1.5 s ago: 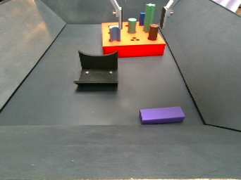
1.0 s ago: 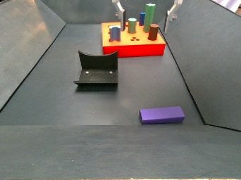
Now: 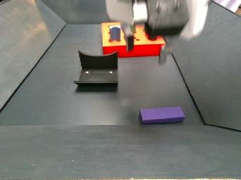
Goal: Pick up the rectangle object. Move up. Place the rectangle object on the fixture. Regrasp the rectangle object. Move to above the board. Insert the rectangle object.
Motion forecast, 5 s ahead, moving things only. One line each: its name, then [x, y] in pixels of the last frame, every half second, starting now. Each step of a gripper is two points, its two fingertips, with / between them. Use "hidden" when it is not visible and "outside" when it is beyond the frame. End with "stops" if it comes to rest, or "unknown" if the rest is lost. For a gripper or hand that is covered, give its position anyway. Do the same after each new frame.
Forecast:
purple rectangular block: [162, 115] [162, 115] [162, 115] [162, 115] [162, 113] [163, 110] [164, 106] [164, 102] [165, 97] [167, 90] [171, 77]
gripper: [131, 53]/[159, 64] [135, 80]/[162, 96] [138, 88]/[159, 109] [144, 96]/[161, 121] [143, 96]/[156, 121] [141, 95]/[150, 119] [142, 98]/[147, 113] [143, 98]/[146, 108] [145, 95]/[148, 105] [146, 87]/[149, 97] [147, 76]/[150, 86]

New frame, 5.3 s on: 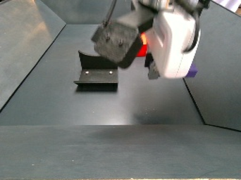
purple rectangular block: [173, 70] [180, 50] [165, 40] [144, 33] [122, 25] [111, 20] [102, 15] [96, 13] [97, 32] hidden hidden
gripper: [148, 67]/[152, 78] [151, 50]/[156, 60] [145, 35]/[151, 44] [120, 29]/[128, 35] [105, 29]/[115, 34] [94, 25]/[108, 28] [87, 23]/[103, 24] [87, 23]/[103, 23] [91, 41]/[105, 40] [92, 62]/[105, 61] [91, 76]/[103, 76]

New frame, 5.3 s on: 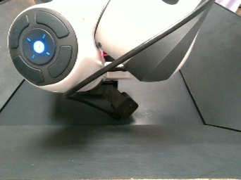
gripper: [84, 75]/[110, 75] [80, 62]/[108, 62] [77, 46]/[108, 45] [78, 21]/[109, 19] [79, 6]/[110, 3] [79, 8]/[111, 4] [79, 8]/[111, 4] [79, 6]/[112, 4] [78, 5]/[112, 3] [81, 20]/[114, 17] [85, 42]/[114, 40]

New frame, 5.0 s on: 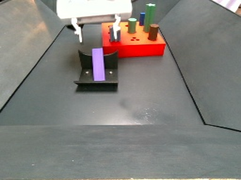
purple rectangular block: [98, 65] [99, 65] [99, 60] [94, 36] [90, 12] hidden hidden hidden hidden hidden hidden
gripper: [85, 42]/[114, 40] [86, 59]/[114, 56] [94, 62]/[106, 61] [89, 36]/[102, 35] [83, 8]/[98, 6] outside outside outside outside outside outside

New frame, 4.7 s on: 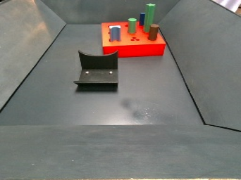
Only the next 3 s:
purple rectangular block: hidden hidden hidden [111, 2] [109, 6] [112, 12] [112, 16]
gripper: outside outside outside outside [103, 6]/[111, 6] [110, 10]/[118, 10] [106, 13]/[115, 13]

